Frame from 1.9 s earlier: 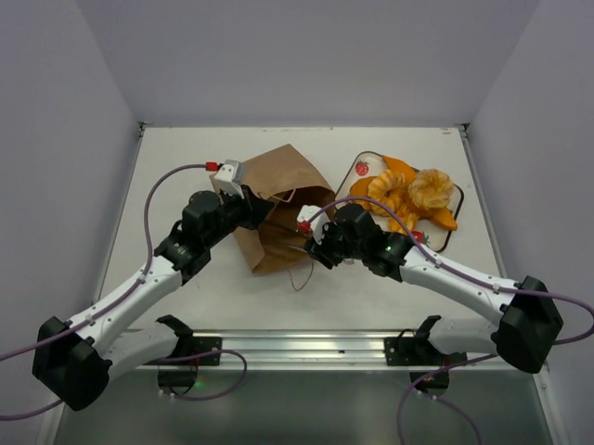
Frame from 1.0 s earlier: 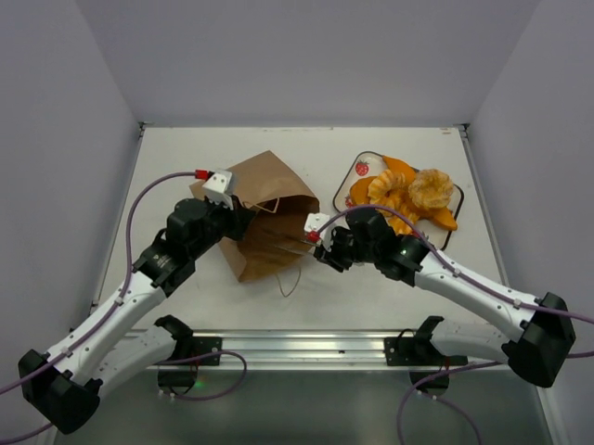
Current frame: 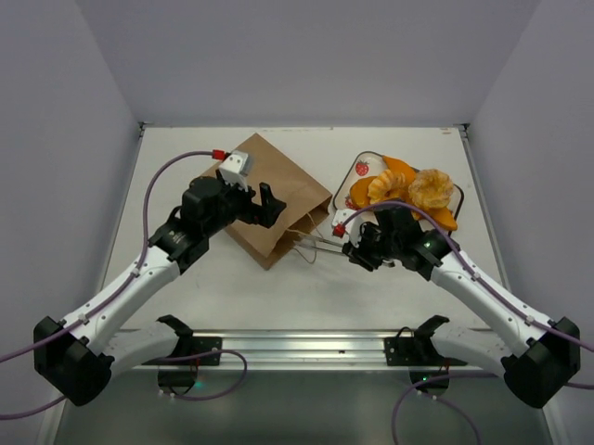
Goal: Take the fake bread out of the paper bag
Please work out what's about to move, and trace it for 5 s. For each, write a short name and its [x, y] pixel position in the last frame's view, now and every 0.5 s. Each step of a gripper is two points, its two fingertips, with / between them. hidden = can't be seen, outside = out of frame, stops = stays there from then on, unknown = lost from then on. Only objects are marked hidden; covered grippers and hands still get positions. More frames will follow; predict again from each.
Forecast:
brown paper bag: [264, 199] [264, 199] [264, 199] [264, 199] [265, 198] [265, 192] [265, 177] [265, 180] [267, 188] [266, 195] [265, 196]
metal tongs: [341, 250] [339, 249] [337, 248] [335, 248] [334, 246] [335, 244] [337, 235] [338, 228] [338, 224] [342, 221] [354, 215]
robot's left gripper: [256, 192]/[285, 203] [222, 184]/[254, 190] [181, 184]/[206, 175] [184, 184]/[202, 177] [192, 179]/[203, 175] [198, 179]/[199, 179] [198, 168]/[198, 168] [199, 167]/[199, 167] [200, 175]/[200, 175] [197, 189]/[207, 184] [185, 176]/[199, 169]
robot's right gripper: [350, 259]/[353, 249] [343, 255]/[347, 246] [340, 254]/[344, 244] [339, 255]/[343, 246] [337, 253]/[340, 243] [336, 251]/[339, 242] [337, 243]/[340, 235] [341, 226]/[345, 219] [339, 231]/[343, 224] [349, 228]/[353, 223] [348, 217]/[353, 211]

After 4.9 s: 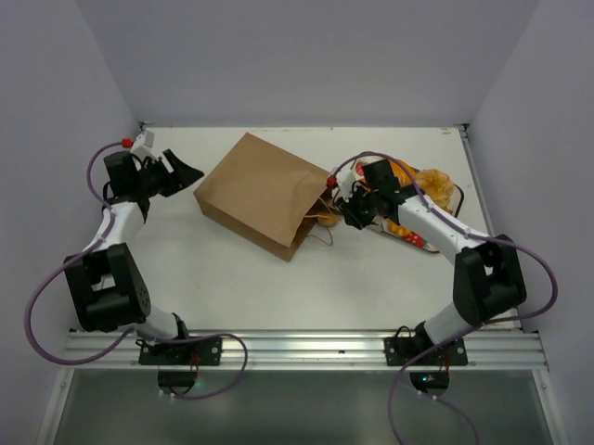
metal tongs: [351, 215] [364, 217] [365, 223] [364, 231] [363, 228] [371, 230] [386, 230] [402, 227] [410, 220] [414, 215] [421, 209]
small round bread roll: [328, 217] [328, 217] [328, 217] [328, 216] [325, 213] [331, 214] [349, 211] [370, 198] [383, 185] [390, 178] [400, 170]
robot's left gripper: [188, 180]/[202, 173] [174, 175]/[194, 170] [186, 199]/[206, 197] [192, 206]/[213, 206] stops
robot's right gripper: [346, 222]/[350, 216] [360, 222]/[366, 212] [368, 235]/[374, 223] [369, 238]/[376, 224] [372, 234]/[374, 230] [379, 234]/[382, 229] [398, 243]/[400, 238] [421, 233]/[424, 228] [424, 221]/[428, 216] [427, 219]/[432, 215] [433, 218]/[437, 214]

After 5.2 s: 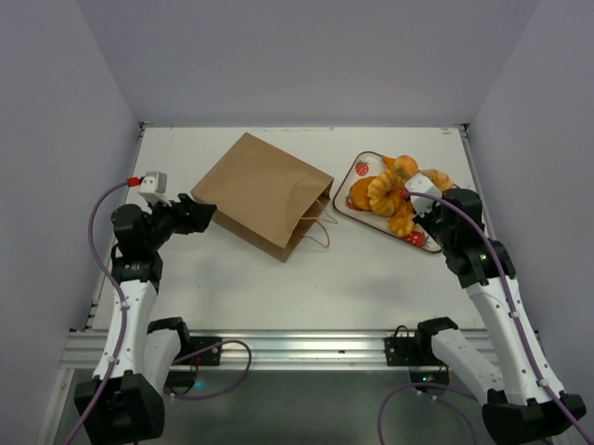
metal tongs: [424, 208] [441, 214] [438, 224] [435, 227] [434, 227] [433, 225] [434, 224] [434, 224] [431, 227] [405, 231] [405, 231]
small round bread roll: [405, 167] [430, 168] [431, 183] [428, 188] stops
robot's left gripper: [192, 204]/[214, 205] [194, 204]/[217, 206] [195, 204]/[217, 206] [195, 204]/[217, 206] [195, 204]/[217, 206] [195, 204]/[217, 206] [195, 204]/[217, 206] [195, 204]/[218, 206] [201, 204]/[223, 209] [234, 205]/[254, 218] [279, 226]/[299, 244]
robot's right gripper: [439, 217]/[444, 213] [462, 226]/[468, 223] [454, 241]/[459, 238] [450, 245]/[463, 237] [449, 244]/[463, 236] [448, 241]/[462, 232] [447, 238]/[462, 229] [444, 238]/[458, 229] [436, 239]/[450, 229] [402, 243]/[411, 233] [401, 242]/[411, 233]

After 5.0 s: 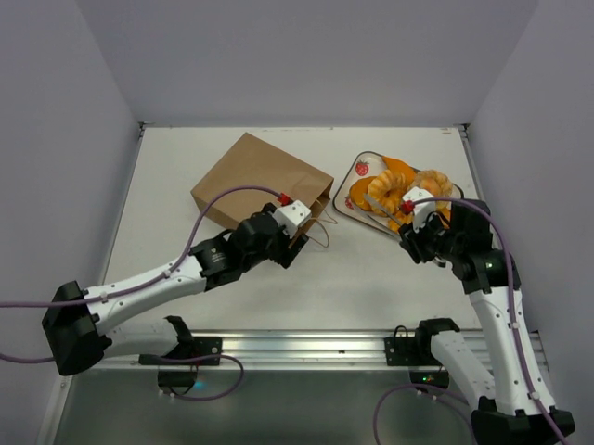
brown paper bag: [263, 196] [263, 196] [262, 141] [261, 87] [246, 91] [227, 113] [212, 116] [200, 118] [205, 131] [199, 136] [200, 136]
metal tongs: [405, 231] [406, 232] [406, 233] [406, 233] [407, 235] [407, 235] [407, 235] [407, 235] [407, 235] [404, 235] [385, 233]
robot's left gripper: [279, 226]/[299, 244] [281, 229]/[295, 240] [287, 219]/[287, 219] [239, 137]/[239, 137] [204, 94]/[204, 94] [203, 113]/[203, 113] [181, 127]/[181, 127] [175, 126]/[179, 124] [174, 135]/[179, 131] [157, 136]/[177, 123] [139, 129]/[164, 117]

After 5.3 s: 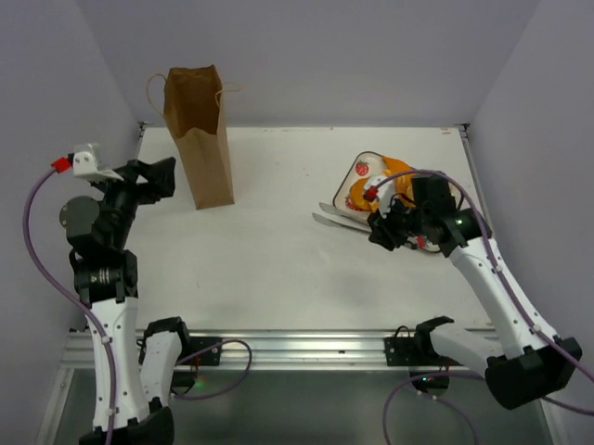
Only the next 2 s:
metal tongs: [365, 228] [338, 237] [335, 254] [342, 256] [345, 253]
robot's left gripper: [141, 161]/[172, 156] [158, 184]/[189, 184] [168, 196]/[200, 199] [171, 201]/[204, 205] [184, 211]/[214, 217]
robot's right gripper: [369, 238]/[375, 228] [325, 250]/[330, 239] [344, 270]/[350, 257] [348, 266]/[361, 240] [363, 226]/[389, 201]

